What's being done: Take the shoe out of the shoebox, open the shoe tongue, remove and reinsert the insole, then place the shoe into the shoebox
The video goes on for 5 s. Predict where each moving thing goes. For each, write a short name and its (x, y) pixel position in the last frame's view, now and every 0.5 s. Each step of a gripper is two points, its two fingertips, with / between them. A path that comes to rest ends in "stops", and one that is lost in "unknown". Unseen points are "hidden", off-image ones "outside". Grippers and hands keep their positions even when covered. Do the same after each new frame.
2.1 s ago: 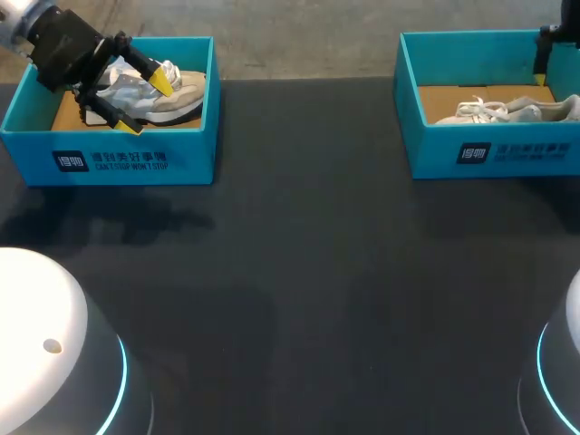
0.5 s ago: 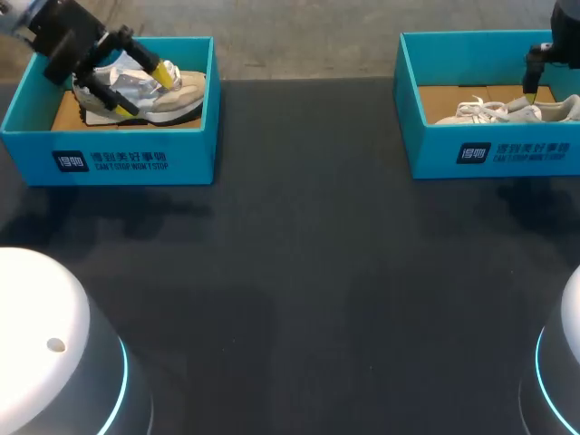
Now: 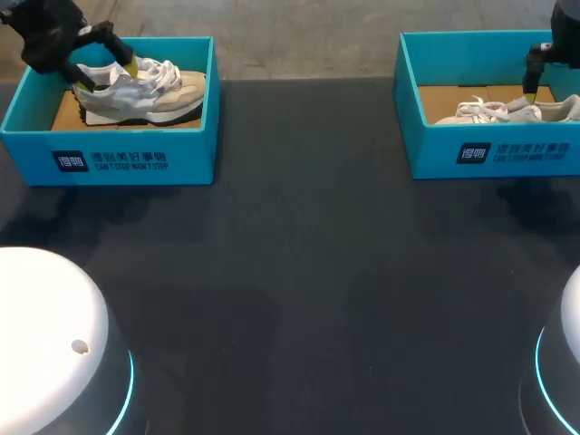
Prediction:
robot's left gripper: (134, 76)/(96, 89) (106, 68)/(65, 77) (87, 68)/(47, 75) (83, 68)/(43, 72) (82, 69)/(41, 71) (89, 75)/(50, 73) (97, 77)/(59, 75) (96, 84)/(66, 82) (92, 94)/(70, 94) (83, 95)/(74, 95) (79, 89)/(73, 88)

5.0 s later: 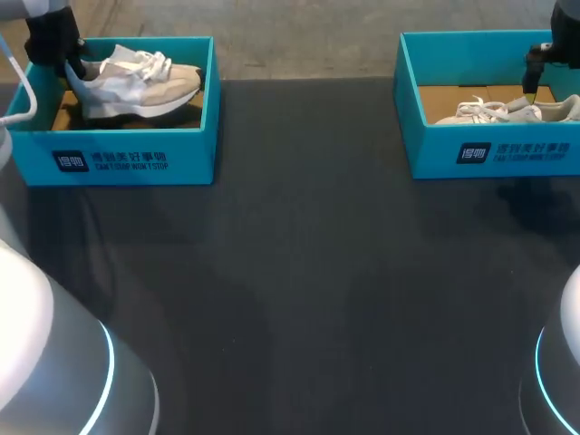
beige and white sneaker: (134, 84) (127, 54) (118, 27) (115, 21) (113, 21) (114, 24) (117, 29) (140, 47) (177, 74) (217, 100) (268, 135)
robot's left gripper: (79, 89)/(73, 88) (68, 59)/(61, 59) (54, 31)/(47, 30) (46, 21)/(39, 20) (46, 23)/(39, 22) (45, 28)/(38, 27) (36, 29)/(28, 28) (56, 50)/(48, 49) (91, 80)/(82, 79) (128, 107)/(119, 106) (172, 140)/(163, 140)

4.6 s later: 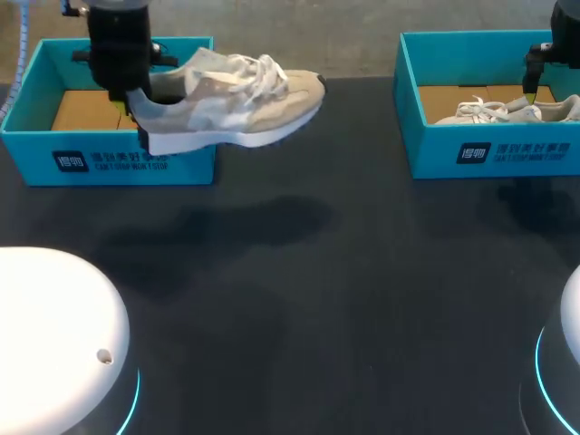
beige and white sneaker: (226, 105) (279, 142) (316, 173) (326, 203) (330, 233) (324, 265) (324, 275) stops
robot's left gripper: (136, 112)/(126, 112) (182, 148)/(173, 147) (219, 178)/(210, 178) (234, 201)/(225, 200) (239, 238)/(231, 237) (236, 265)/(229, 265) (240, 277)/(232, 276) (267, 267)/(224, 270) (252, 235)/(206, 258) (226, 231)/(191, 269) (222, 231)/(189, 272)

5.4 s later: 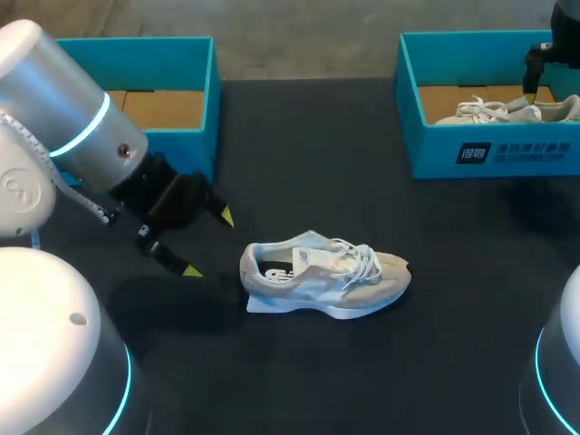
robot's left gripper: (226, 228)/(198, 273) (218, 221)/(205, 264) (216, 233)/(208, 275) (208, 242)/(201, 284) (205, 248)/(199, 288) (205, 248)/(199, 288) (205, 248)/(199, 288) (227, 253)/(222, 293) (251, 256)/(248, 293) (264, 261)/(262, 298) (274, 260)/(271, 298)

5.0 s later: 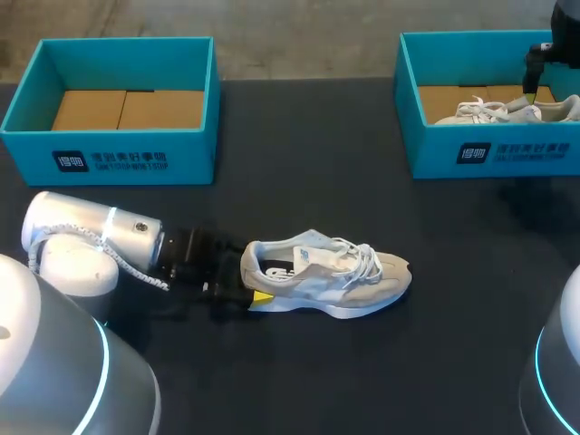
robot's right gripper: (533, 102)/outside (533, 102)/outside (533, 102)/outside (533, 103)/outside (485, 130)/(538, 134) (439, 161)/(493, 167) (392, 200)/(446, 205) (342, 230)/(396, 232) (308, 256)/(361, 255) (284, 263)/(335, 257) (277, 263)/(326, 256)

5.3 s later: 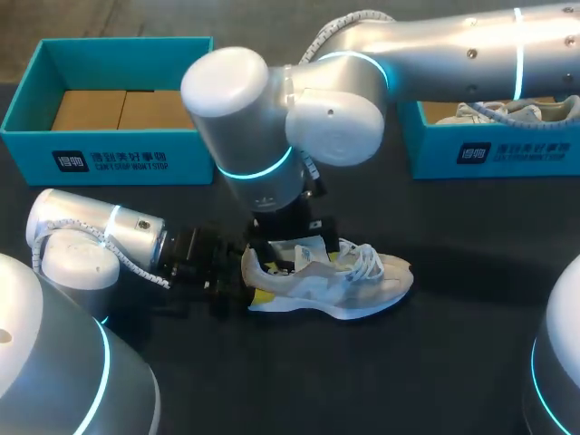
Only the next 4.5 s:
robot's right gripper: (280, 267)/(328, 259) (290, 271)/(335, 261) (304, 270)/(347, 256) (309, 268)/(350, 251) (316, 261)/(352, 245) (329, 249)/(350, 240) (340, 243)/(357, 239) (351, 243)/(359, 242) (361, 245)/(362, 245) (373, 240)/(375, 241)

